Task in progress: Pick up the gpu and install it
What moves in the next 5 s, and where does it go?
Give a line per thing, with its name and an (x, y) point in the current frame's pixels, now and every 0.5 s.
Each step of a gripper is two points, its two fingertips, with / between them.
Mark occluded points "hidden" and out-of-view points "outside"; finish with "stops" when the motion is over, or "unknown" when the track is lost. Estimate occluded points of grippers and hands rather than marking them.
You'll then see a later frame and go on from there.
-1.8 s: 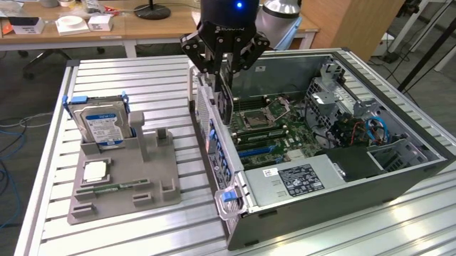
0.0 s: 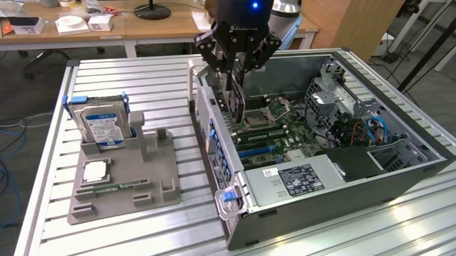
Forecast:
graphics card: (235, 88) (238, 88) (242, 88) (245, 87) (248, 87) (251, 86) (254, 86) (256, 86) (256, 86) (259, 86) (262, 85)
gripper: (236, 89)/(227, 89) (239, 88)/(230, 89) (242, 88)/(234, 89) (246, 88)/(237, 88) (249, 87)/(240, 88) (252, 87)/(243, 88) (254, 87)/(246, 87) (256, 86)/(248, 87) (256, 86)/(248, 87) (259, 86)/(250, 87) (262, 86)/(254, 87)

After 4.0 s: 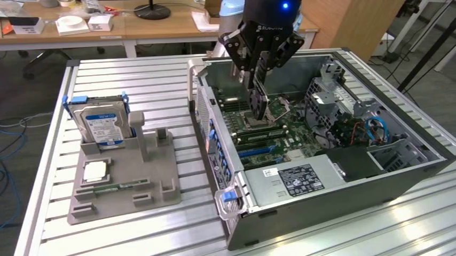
graphics card: (256, 86) (259, 86) (262, 85) (266, 84) (270, 84) (274, 83) (278, 83) (283, 82) (287, 81) (290, 81) (294, 80)
gripper: (256, 86)/(248, 87) (259, 86)/(250, 87) (262, 86)/(254, 87) (267, 85)/(259, 86) (271, 85)/(263, 86) (275, 84)/(268, 85) (280, 84)/(273, 85) (285, 83)/(277, 84) (290, 83)/(282, 84) (294, 83)/(286, 83) (298, 82)/(290, 83)

